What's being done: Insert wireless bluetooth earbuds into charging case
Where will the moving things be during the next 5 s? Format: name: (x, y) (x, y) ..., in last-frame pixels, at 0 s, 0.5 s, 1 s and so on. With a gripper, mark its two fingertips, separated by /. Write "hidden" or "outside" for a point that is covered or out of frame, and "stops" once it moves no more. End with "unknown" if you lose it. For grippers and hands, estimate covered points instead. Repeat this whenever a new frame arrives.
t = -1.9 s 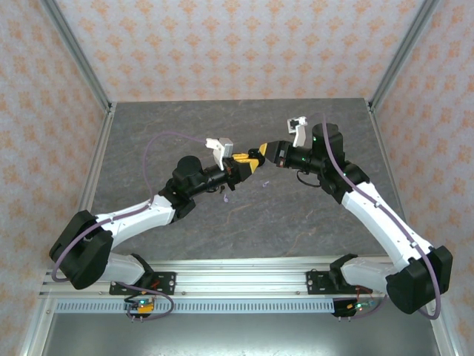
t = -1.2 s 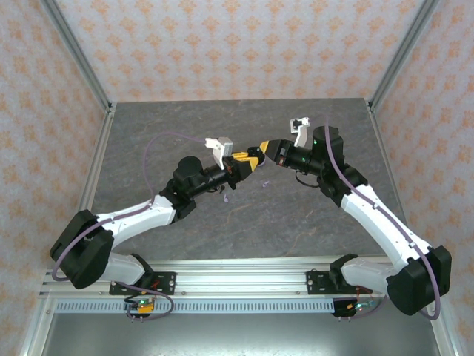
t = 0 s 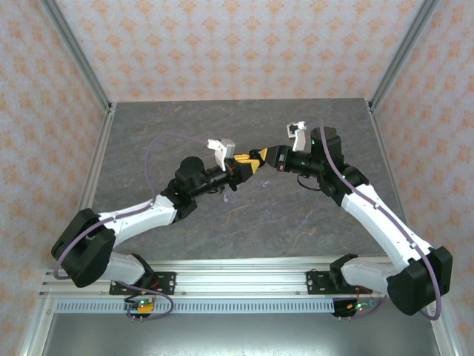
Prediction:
black round charging case: (256, 158) (257, 159) (257, 161) (258, 162) (258, 162) (258, 163) (259, 164) (255, 162) (246, 163) (227, 170) (214, 173)
black earbud: (258, 155) (258, 156) (259, 158) (259, 159) (260, 159) (260, 160) (260, 161) (256, 159) (248, 160) (229, 166) (216, 169)
left gripper: (259, 162)/(253, 155) (259, 162)/(253, 156) (260, 165)/(253, 158) (260, 165)/(253, 159) (261, 165)/(254, 159) (261, 166)/(255, 159) (261, 167)/(255, 161) (257, 166)/(250, 160) (248, 168)/(241, 161) (230, 175)/(223, 168) (218, 179)/(210, 172)
right gripper: (260, 154)/(261, 156) (259, 154)/(261, 156) (260, 156)/(262, 158) (261, 156)/(262, 159) (261, 157)/(262, 159) (261, 159)/(262, 161) (260, 161)/(262, 163) (265, 160)/(267, 163) (268, 160)/(270, 163) (246, 164)/(249, 169) (226, 172)/(230, 178)

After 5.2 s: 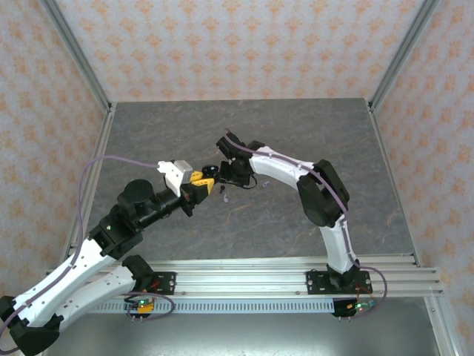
black earbud: (221, 189) (221, 189) (221, 189) (221, 190) (221, 190) (221, 189) (235, 178) (248, 188) (255, 201) stops
right gripper: (221, 176)/(225, 182) (220, 179)/(226, 184) (219, 182)/(226, 186) (219, 186)/(225, 188) (220, 188)/(225, 190) (221, 187)/(224, 188) (234, 175)/(237, 176) (246, 185)/(249, 186) (253, 199)/(256, 199) stops

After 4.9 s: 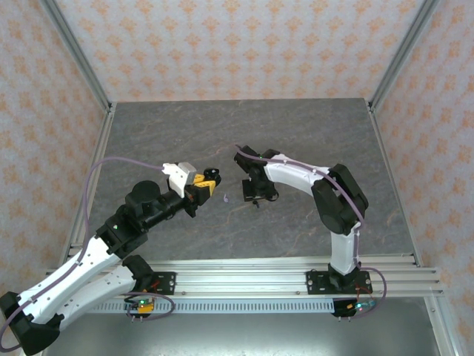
black round charging case: (212, 177) (213, 177) (213, 177) (214, 177) (216, 179) (223, 180) (232, 178) (241, 175) (246, 173) stops
black earbud: (214, 173) (215, 174) (216, 174) (216, 174) (218, 175) (225, 176) (234, 174) (242, 172) (247, 170) hidden hidden
black earbud: (256, 204) (256, 204) (256, 204) (256, 204) (260, 202) (262, 193) (255, 180) (248, 166) (244, 163) (243, 166) (243, 167)
left gripper: (216, 182)/(207, 176) (216, 182)/(209, 176) (216, 182)/(209, 176) (217, 182)/(209, 176) (219, 183)/(212, 177) (226, 184)/(219, 179) (235, 182)/(228, 176) (244, 179)/(236, 174) (249, 177)/(241, 171) stops
right gripper: (251, 200)/(258, 199) (251, 202)/(259, 201) (252, 202)/(259, 201) (253, 202)/(258, 202) (257, 200)/(261, 199) (260, 190)/(263, 191) (253, 176)/(256, 178) (247, 163)/(249, 165) (243, 159)/(244, 162) (243, 162)/(244, 165) (242, 164)/(244, 167)

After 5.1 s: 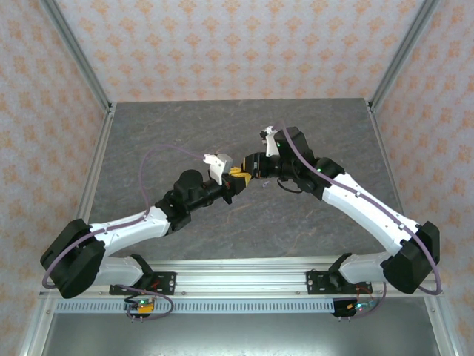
black round charging case: (247, 171) (247, 171) (247, 171) (248, 179) (248, 183) (247, 184) (246, 184) (243, 180) (240, 173) (236, 155) (240, 150)
black earbud: (243, 167) (243, 168) hidden (246, 175) (246, 179) (246, 180) hidden hidden hidden hidden hidden
left gripper: (251, 174)/(244, 168) (251, 174)/(244, 168) (250, 176)/(243, 170) (250, 184)/(244, 177) (250, 188)/(244, 180) (250, 188)/(244, 181) (249, 188)/(243, 180) (246, 183)/(240, 178) (243, 175)/(237, 172) (239, 156)/(234, 156) (244, 149)/(238, 152)
right gripper: (242, 164)/(244, 167) (241, 165)/(243, 168) (241, 167)/(243, 170) (246, 164)/(247, 167) (245, 169)/(247, 172) (244, 171)/(245, 174) (243, 171)/(244, 174) (247, 171)/(249, 174) (255, 172)/(257, 175) (276, 177)/(278, 180) (279, 183)/(281, 186)

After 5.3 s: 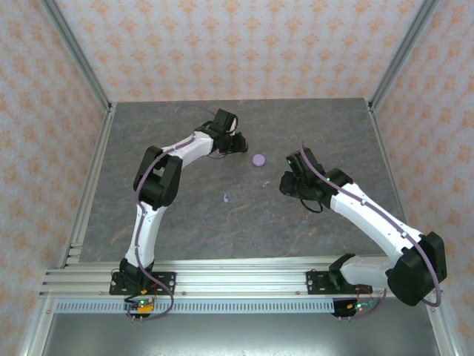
purple round charging case: (258, 160) (258, 160) (258, 160) (258, 160) (258, 160) (258, 160) (258, 160) (257, 162) (260, 169) (252, 175) (249, 177)
left gripper: (247, 145)/(241, 149) (247, 144)/(242, 149) (246, 140)/(240, 150) (225, 155)/(220, 163) (210, 166)/(206, 173) (206, 172)/(202, 180) (204, 176)/(199, 183) (204, 176)/(199, 183) (203, 177)/(199, 185) (204, 179)/(200, 186) (212, 177)/(208, 185)
right gripper: (281, 186)/(283, 189) (281, 186)/(283, 189) (279, 186)/(281, 189) (270, 180)/(274, 183) (262, 174)/(269, 176) (253, 166)/(266, 166) (249, 161)/(263, 160) (252, 163)/(263, 161) (254, 171)/(265, 168) (246, 177)/(257, 172) (244, 175)/(258, 172)

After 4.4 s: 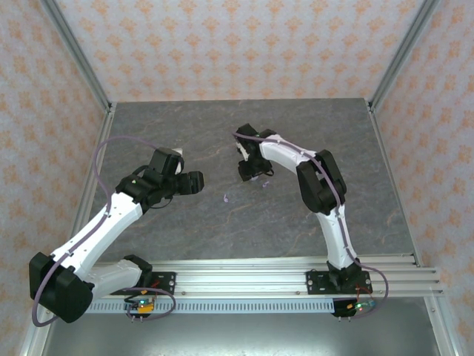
purple round charging case: (253, 174) (250, 177) (249, 177) (249, 177) (249, 177) (249, 176) (249, 175) (249, 175) (247, 172) (247, 153) (247, 153)
left gripper: (203, 179)/(199, 186) (208, 179)/(204, 186) (227, 171)/(223, 180) (237, 167)/(232, 179) (242, 168)/(237, 181) (246, 169)/(241, 180) (249, 170)/(244, 179) (250, 170)/(246, 178) (249, 168)/(244, 173) (248, 153)/(244, 150) (250, 154)/(244, 148)
right gripper: (247, 177)/(258, 171) (242, 178)/(256, 173) (252, 165)/(264, 171) (255, 167)/(261, 173) (253, 171)/(256, 175) (252, 171)/(255, 175) (252, 172)/(254, 175) (252, 172)/(254, 175) (257, 165)/(260, 168) (266, 144)/(267, 147) (260, 148)/(261, 151)

